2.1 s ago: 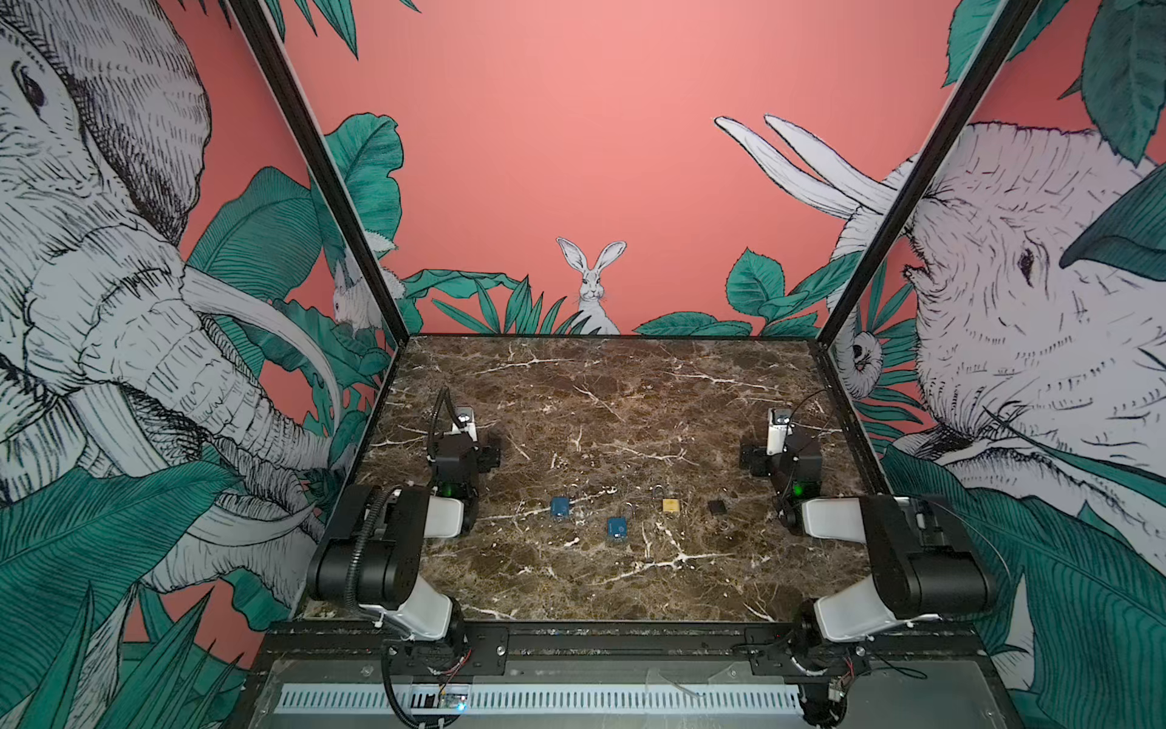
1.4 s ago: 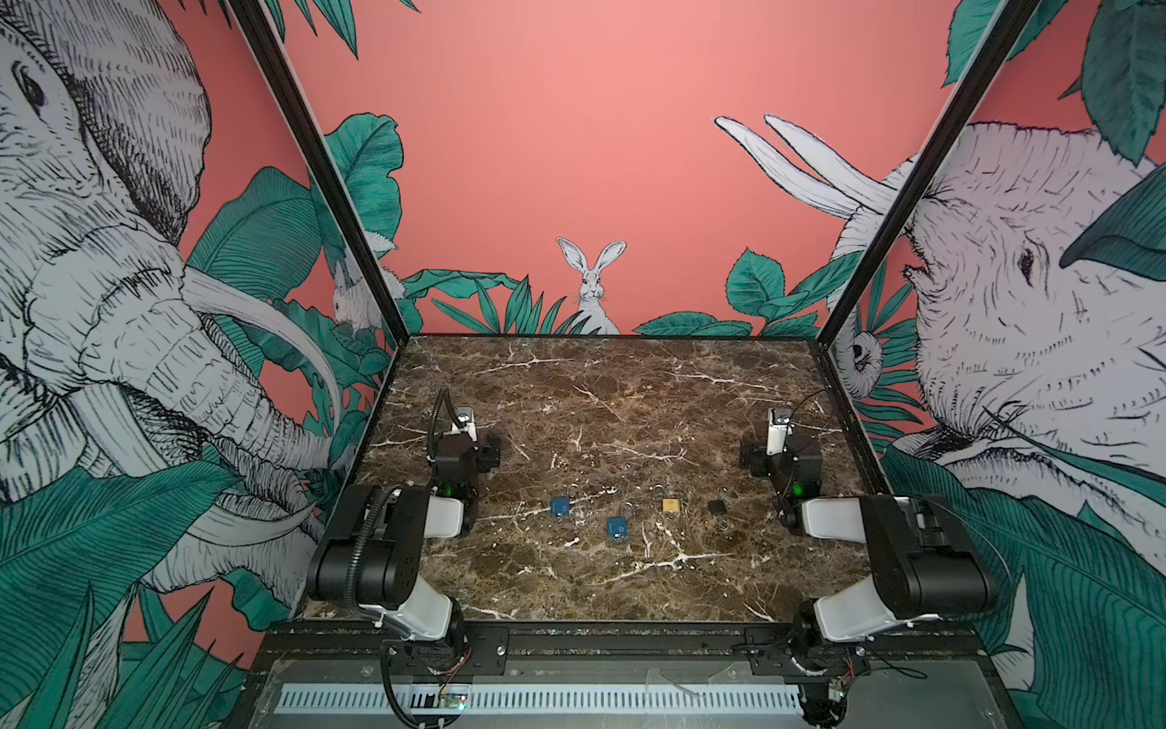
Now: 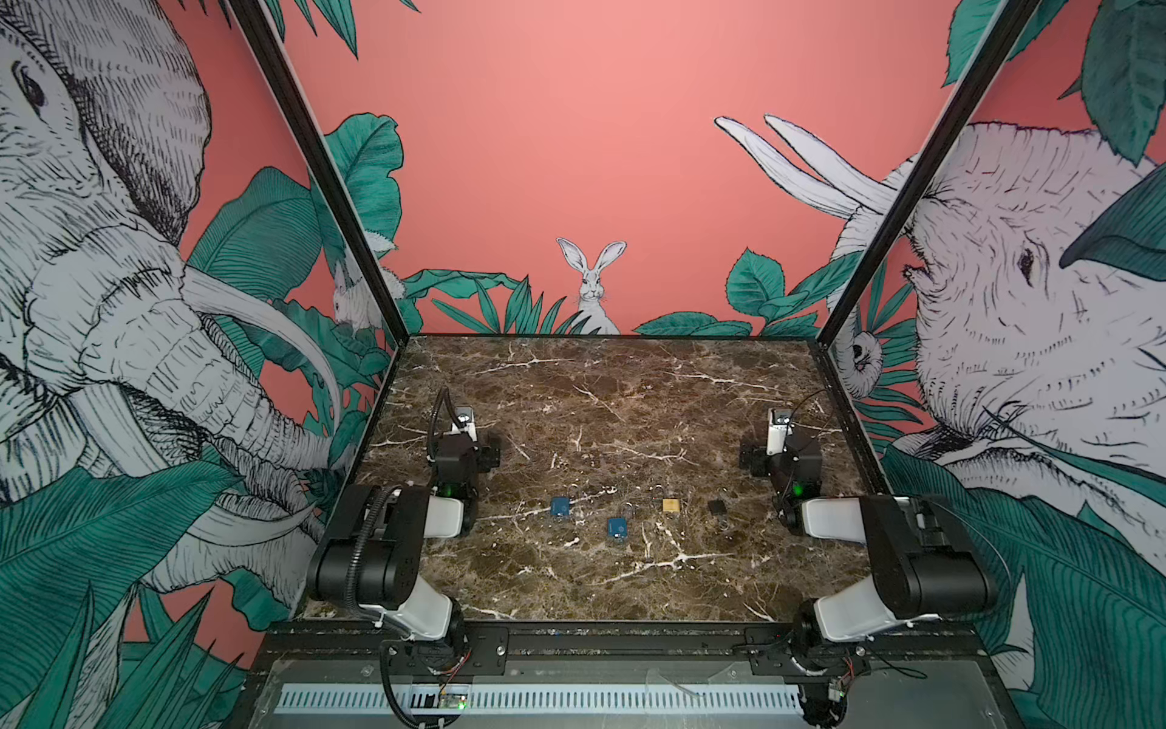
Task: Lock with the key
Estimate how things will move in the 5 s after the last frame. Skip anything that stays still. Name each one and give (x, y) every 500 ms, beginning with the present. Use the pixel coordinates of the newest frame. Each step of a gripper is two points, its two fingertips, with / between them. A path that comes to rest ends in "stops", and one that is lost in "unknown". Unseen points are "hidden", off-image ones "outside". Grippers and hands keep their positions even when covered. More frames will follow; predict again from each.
left gripper: (496, 463)/(497, 443) (496, 463)/(497, 443) (499, 434)/(501, 414) (548, 480)/(552, 458) (584, 483)/(586, 464) (590, 479)/(592, 463) (592, 477)/(594, 463) (594, 478)/(594, 463) stops
right gripper: (743, 468)/(741, 448) (748, 443)/(747, 423) (735, 470)/(735, 447) (714, 508)/(714, 482) (714, 514)/(714, 490) (712, 516)/(712, 496) (712, 516)/(712, 501) (712, 514)/(712, 503) (708, 512)/(708, 502) (685, 506)/(685, 496) (655, 498)/(655, 489)

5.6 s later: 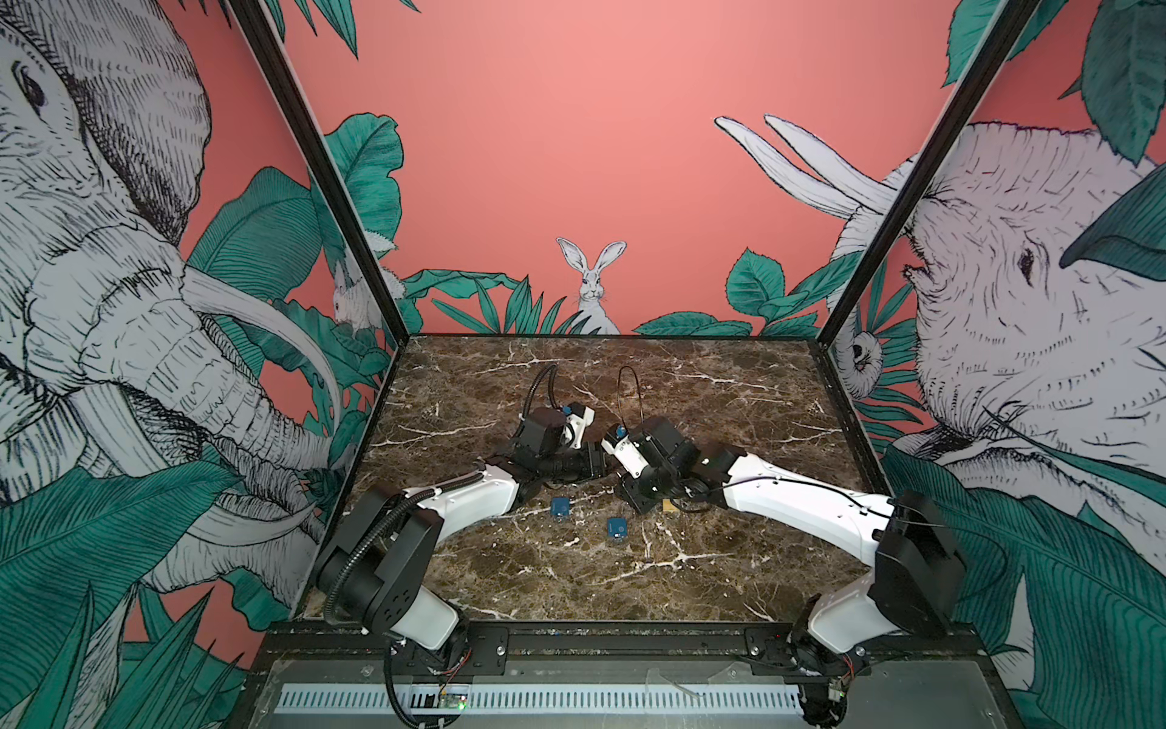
black padlock with key: (616, 481) (613, 481) (611, 481) (614, 477) (611, 465) (594, 452) (594, 452) (596, 454) (597, 454) (598, 454) (618, 447)
left gripper: (609, 476)/(609, 461) (614, 477)/(614, 464) (613, 477)/(613, 467) (614, 473)/(614, 465) (607, 461)/(607, 454) (591, 450)/(589, 443) (592, 452)/(590, 445) (592, 450)/(588, 441) (591, 449)/(588, 438) (590, 448)/(587, 436) (577, 418)/(576, 404)
right gripper: (618, 488)/(618, 479) (615, 488)/(615, 479) (613, 488)/(613, 479) (618, 484)/(618, 472) (628, 468)/(628, 456) (625, 452)/(625, 441) (599, 459)/(599, 448) (598, 459)/(599, 452) (598, 458)/(599, 451) (598, 457)/(599, 450) (618, 451)/(619, 443)

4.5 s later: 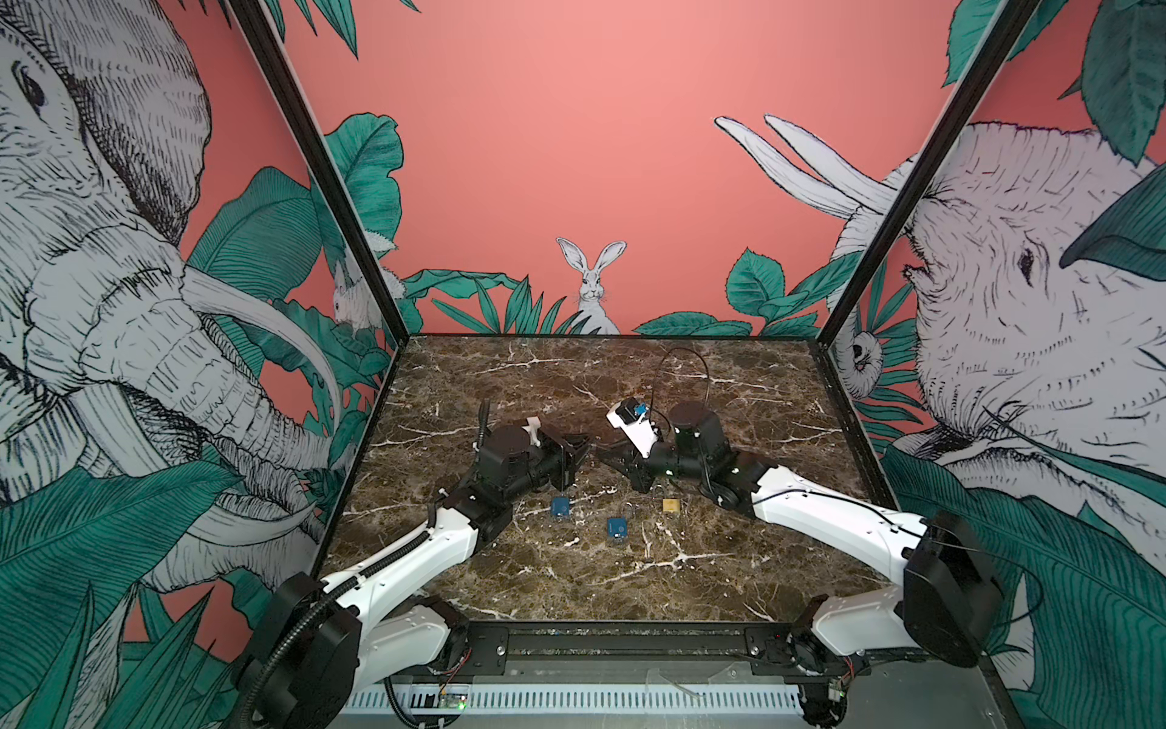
black padlock with key: (598, 454) (618, 447) (642, 446) (640, 445) (632, 439) (626, 434) stops
left gripper: (590, 448)/(587, 436) (577, 418)/(576, 404) (597, 424)/(597, 416) (615, 425)/(613, 418) (622, 428)/(620, 421) (626, 432)/(624, 425) (622, 432)/(620, 425) (617, 434)/(615, 426) stops
right gripper: (598, 457)/(599, 450) (618, 451)/(619, 443) (642, 450)/(642, 443) (640, 449)/(640, 443) (632, 443)/(632, 437) (626, 438)/(626, 432) stops

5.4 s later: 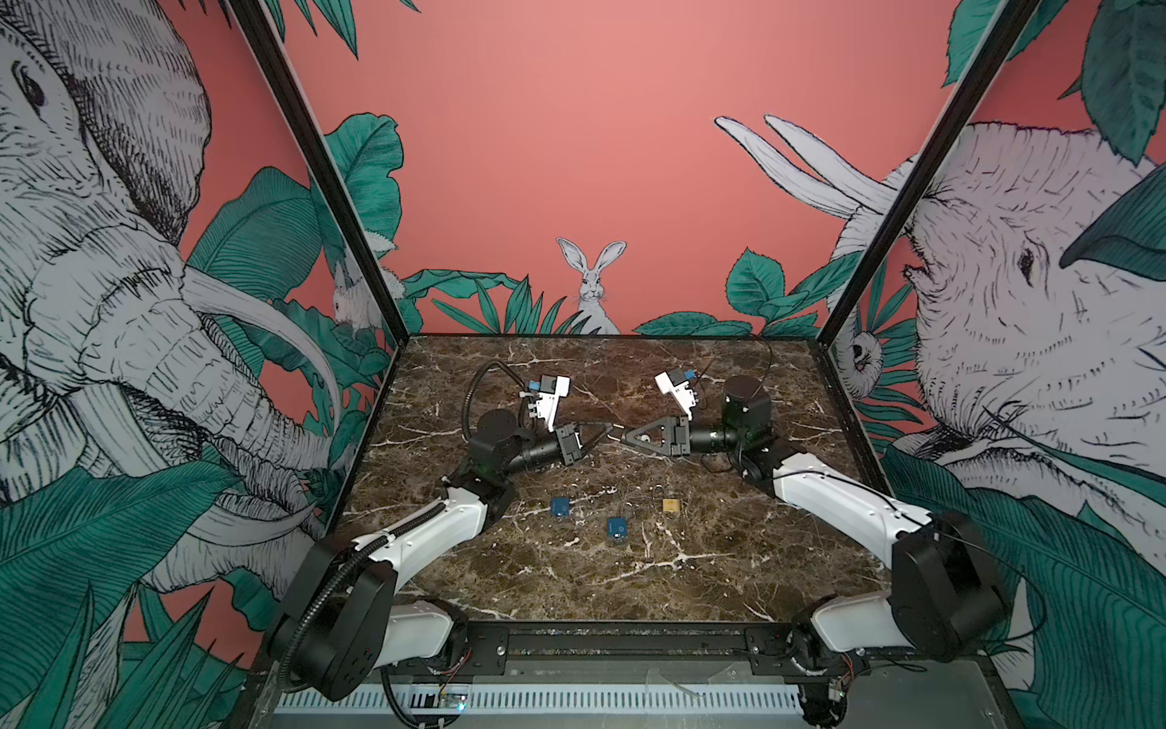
right gripper: (621, 439)/(621, 434) (617, 432)/(617, 426) (612, 424)/(612, 419) (607, 423)/(607, 417) (611, 432)/(611, 426) (616, 437)/(616, 432) (618, 436)/(618, 430) (618, 432)/(618, 424) (618, 430)/(618, 423) (618, 430)/(618, 423) (636, 422)/(638, 413)

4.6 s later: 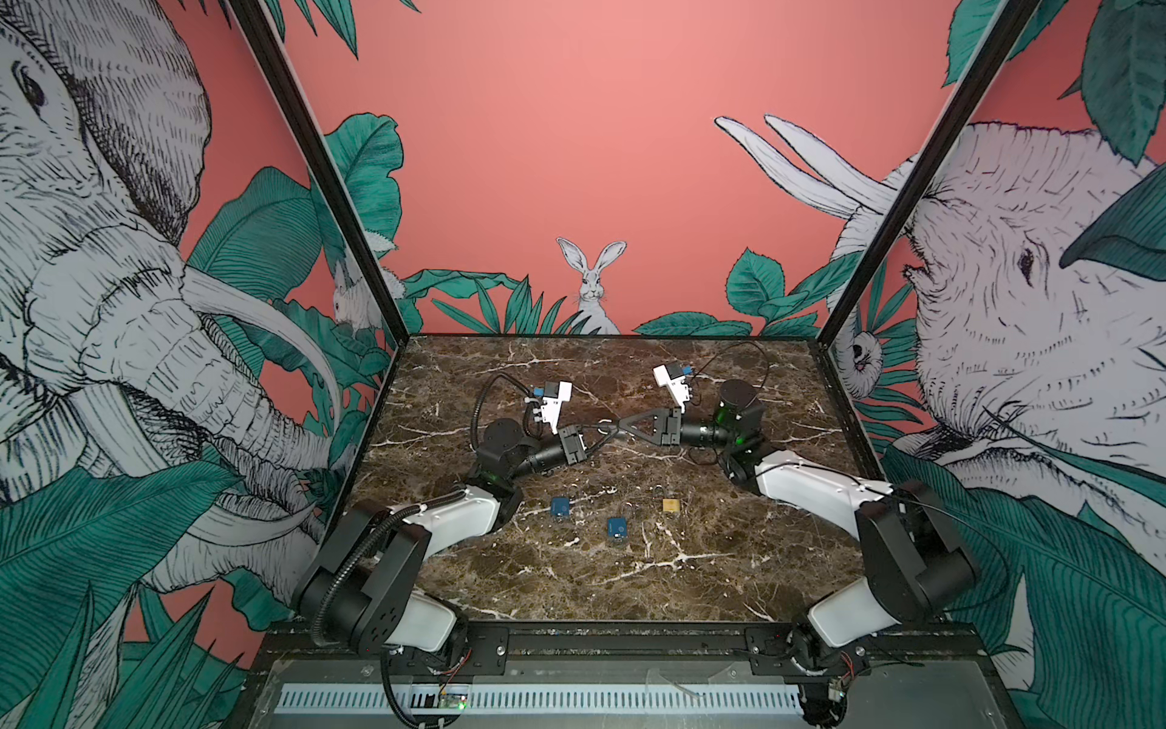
black padlock with key: (616, 426) (617, 424) (619, 424) (620, 424) (621, 423) (620, 421) (622, 420) (631, 428) (651, 443) (674, 455) (690, 468)
left gripper: (610, 432)/(607, 425) (612, 428)/(608, 421) (612, 426)/(609, 419) (613, 426)/(609, 419) (614, 426)/(610, 419) (612, 425)/(609, 417) (616, 423)/(612, 416) (626, 429)/(624, 421) (647, 441)/(645, 433) (669, 454)/(669, 446) (684, 466)/(686, 458)
right gripper: (618, 430)/(618, 423) (640, 420)/(642, 411) (646, 423)/(649, 416) (638, 427)/(641, 420) (630, 424)/(632, 417) (630, 423)/(632, 418) (650, 429)/(652, 422) (688, 455)/(691, 447) (715, 481)/(720, 470) stops

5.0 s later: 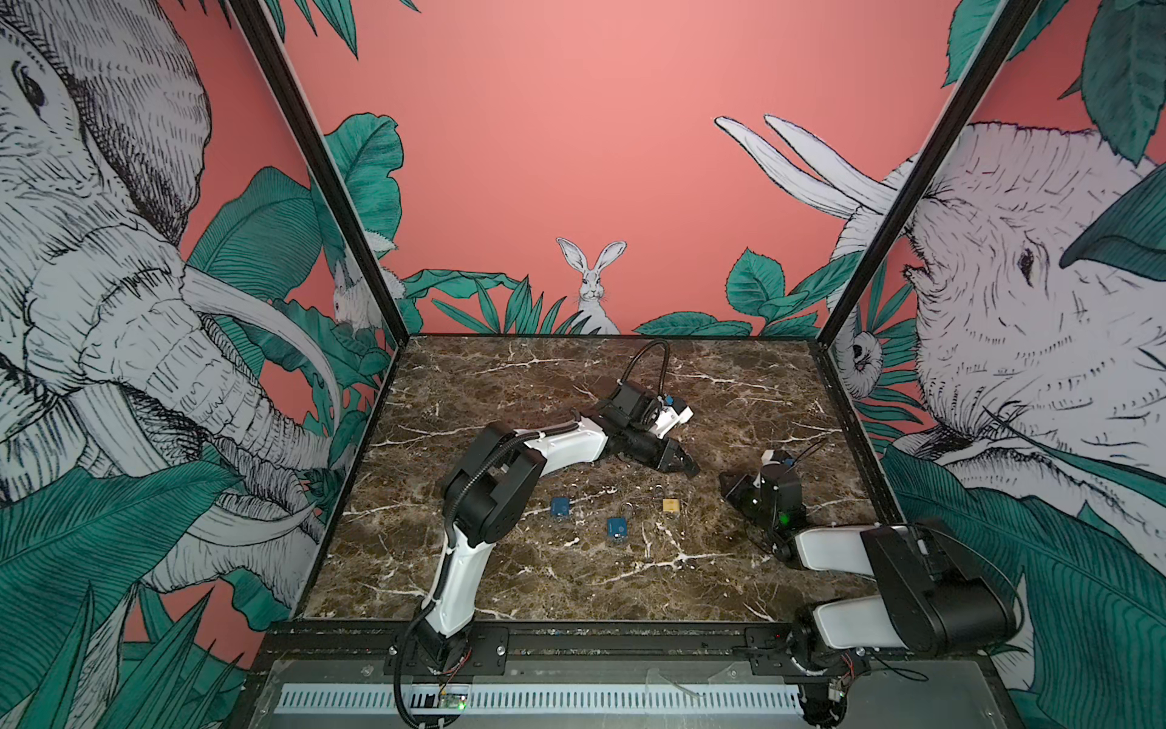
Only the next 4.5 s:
left gripper: (685, 467)/(687, 459) (694, 485)/(700, 479) (696, 485)/(704, 479) (701, 479)/(716, 472) (672, 482)/(684, 471) (640, 484)/(649, 471) (609, 487)/(614, 470) stops
right gripper: (720, 488)/(725, 476) (732, 492)/(738, 476) (729, 494)/(735, 478) (722, 490)/(727, 476) (701, 497)/(704, 479) (680, 503)/(680, 483) (658, 510)/(656, 487) (658, 511)/(655, 490) stops

